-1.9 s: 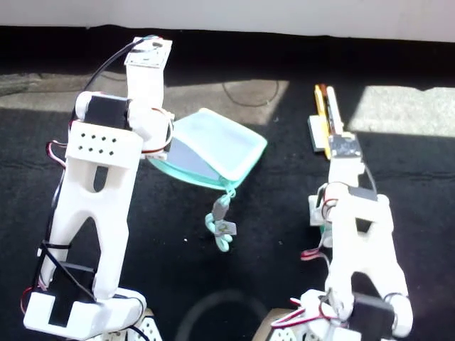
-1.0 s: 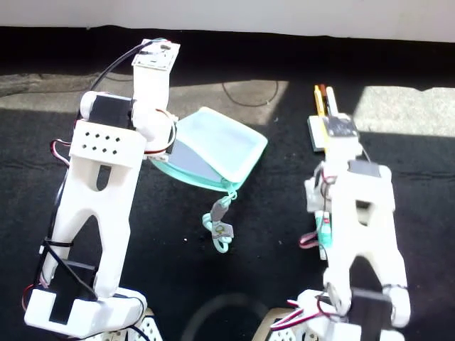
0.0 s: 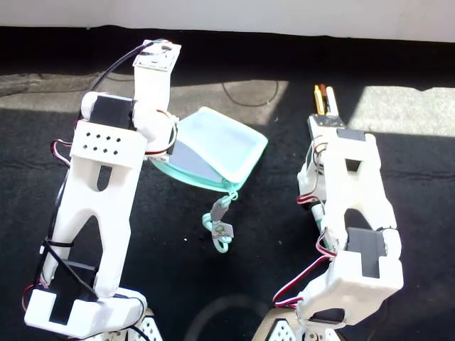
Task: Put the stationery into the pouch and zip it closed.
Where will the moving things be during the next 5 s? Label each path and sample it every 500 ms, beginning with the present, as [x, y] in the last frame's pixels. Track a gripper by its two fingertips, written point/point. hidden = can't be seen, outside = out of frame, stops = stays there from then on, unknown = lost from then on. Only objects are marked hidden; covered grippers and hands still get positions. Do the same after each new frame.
mint green zipper pouch: [209, 150] [209, 150] [209, 150] [209, 150] [209, 150] [209, 150] [209, 150] [212, 134] [216, 116] [219, 114] [223, 136]
green and white glue stick: [324, 231] [325, 232] [326, 232] [326, 234] [329, 234] [335, 214] [299, 149] [234, 140] [217, 104] [219, 89] [239, 80]
left gripper: [156, 155]/[149, 153] [156, 155]/[149, 153] [156, 155]/[149, 153] [156, 155]/[149, 153] [156, 155]/[150, 153] [156, 155]/[150, 153] [156, 155]/[150, 153] [162, 136]/[155, 135] [167, 116]/[161, 115] [172, 115]/[165, 114] [180, 122]/[174, 121]
right gripper: [307, 209]/[338, 203] [309, 215]/[338, 205] [311, 217]/[333, 207] [311, 218]/[328, 212] [314, 220]/[329, 214] [325, 199]/[339, 197] [284, 134]/[309, 129] [215, 128]/[242, 118] [200, 94]/[225, 85] [200, 77]/[225, 69] [217, 61]/[241, 54]

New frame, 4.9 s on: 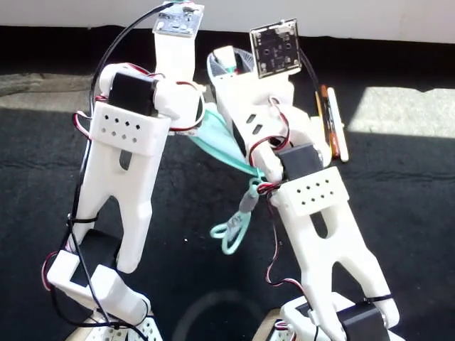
mint green zipper pouch: [225, 135] [217, 140] [215, 146] stops
green and white glue stick: [234, 77] [260, 91] [300, 150] [331, 203] [325, 219] [319, 235] [318, 241] [318, 243] [313, 216] [297, 176] [253, 127]
left gripper: [182, 121]/[176, 119] [174, 129]/[168, 127] [168, 142]/[162, 140] [164, 152]/[157, 151] [165, 150]/[159, 148] [166, 148]/[160, 146] [166, 147]/[160, 146] [162, 147]/[156, 145] stops
right gripper: [213, 58]/[235, 51] [236, 73]/[263, 67] [285, 133]/[306, 131] [323, 186]/[340, 188] [316, 202]/[332, 201] [308, 218]/[324, 215] [301, 222]/[324, 214] [303, 227]/[320, 220] [300, 201]/[317, 197] [284, 162]/[305, 158] [232, 111]/[261, 104]

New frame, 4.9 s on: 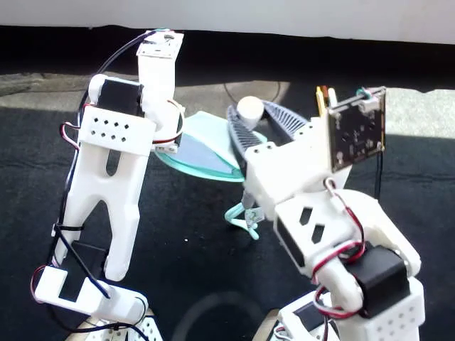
mint green zipper pouch: [213, 147] [212, 145] [211, 142] [212, 142] [213, 145] [213, 144] [209, 149] [201, 162] [210, 134] [206, 141] [202, 147]
green and white glue stick: [255, 128] [244, 125] [233, 121] [232, 116] [259, 122] [301, 173] [322, 230] [321, 239] [315, 242] stops
left gripper: [161, 146]/[155, 145] [162, 146]/[156, 145] [163, 146]/[157, 144] [164, 145]/[158, 143] [164, 145]/[158, 143] [164, 147]/[157, 145] [160, 152]/[153, 150] [150, 163]/[143, 161] [160, 130]/[154, 129] [158, 139]/[151, 138] [153, 149]/[147, 149]
right gripper: [234, 112]/[264, 104] [224, 110]/[252, 104] [215, 108]/[240, 104] [214, 103]/[237, 99] [241, 108]/[263, 104] [287, 158]/[308, 157] [313, 213]/[329, 213] [311, 220]/[327, 220] [306, 211]/[329, 212] [266, 204]/[290, 200] [230, 186]/[253, 178]

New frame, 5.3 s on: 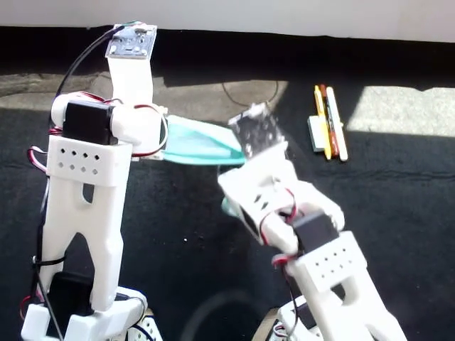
mint green zipper pouch: [203, 141] [206, 112] [205, 127] [206, 149] [215, 155] [215, 153] [215, 153] [216, 153] [217, 153] [218, 150] [220, 147]
left gripper: [154, 146]/[147, 145] [164, 112]/[157, 112] [160, 144]/[154, 143] [159, 161]/[153, 160] [164, 168]/[158, 167] [165, 168]/[159, 166] [165, 168]/[159, 166] [166, 168]/[160, 167] [167, 167]/[161, 166] [169, 163]/[162, 161] [170, 158]/[164, 156]
right gripper: [221, 165]/[244, 156] [225, 129]/[245, 119] [229, 133]/[250, 124] [237, 158]/[257, 150] [258, 195]/[283, 188] [299, 215]/[325, 214] [305, 216]/[331, 213] [304, 220]/[329, 214] [304, 224]/[327, 216] [304, 229]/[323, 222] [304, 234]/[319, 227]

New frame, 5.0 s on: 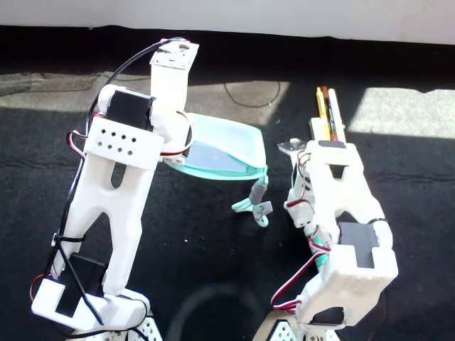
mint green zipper pouch: [220, 147] [219, 147] [219, 148] [220, 145] [226, 132] [232, 124] [232, 135] [228, 138] [215, 159] [212, 169] [213, 165]
green and white glue stick: [318, 249] [300, 208] [281, 166] [263, 132] [248, 121] [238, 109] [238, 93] [272, 104] [312, 176] [319, 238] [319, 265]
left gripper: [170, 158]/[164, 156] [170, 156]/[164, 154] [170, 154]/[164, 152] [172, 149]/[166, 147] [180, 133]/[173, 131] [186, 126]/[179, 125] [186, 131]/[180, 129] [181, 132]/[174, 131] [166, 158]/[160, 157] [162, 169]/[156, 168] [161, 168]/[154, 167]
right gripper: [304, 234]/[319, 227] [284, 193]/[304, 186] [264, 152]/[288, 145] [245, 117]/[273, 110] [230, 108]/[256, 101] [220, 96]/[246, 90] [216, 78]/[240, 71] [251, 89]/[276, 83] [302, 160]/[322, 160] [309, 221]/[326, 222] [298, 234]/[321, 231]

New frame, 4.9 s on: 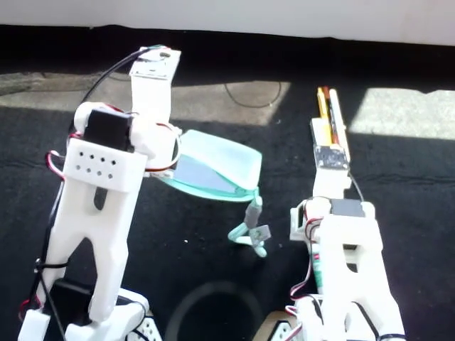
mint green zipper pouch: [212, 166] [215, 160] [216, 158] [216, 158] [220, 146] [217, 144] [210, 156] [214, 159] [215, 161] stops
left gripper: [159, 170]/[153, 168] [166, 162]/[159, 160] [167, 160]/[161, 158] [166, 160]/[160, 158] [171, 152]/[156, 151] [168, 118]/[129, 117] [139, 104]/[97, 106] [149, 97]/[111, 101] [168, 93]/[132, 97] [182, 95]/[146, 97] [179, 102]/[145, 101]
right gripper: [305, 238]/[328, 238] [268, 218]/[289, 205] [242, 216]/[272, 190] [227, 197]/[260, 166] [234, 169]/[250, 153] [241, 160]/[250, 151] [232, 163]/[239, 155] [231, 166]/[238, 158] [230, 168]/[237, 160] stops

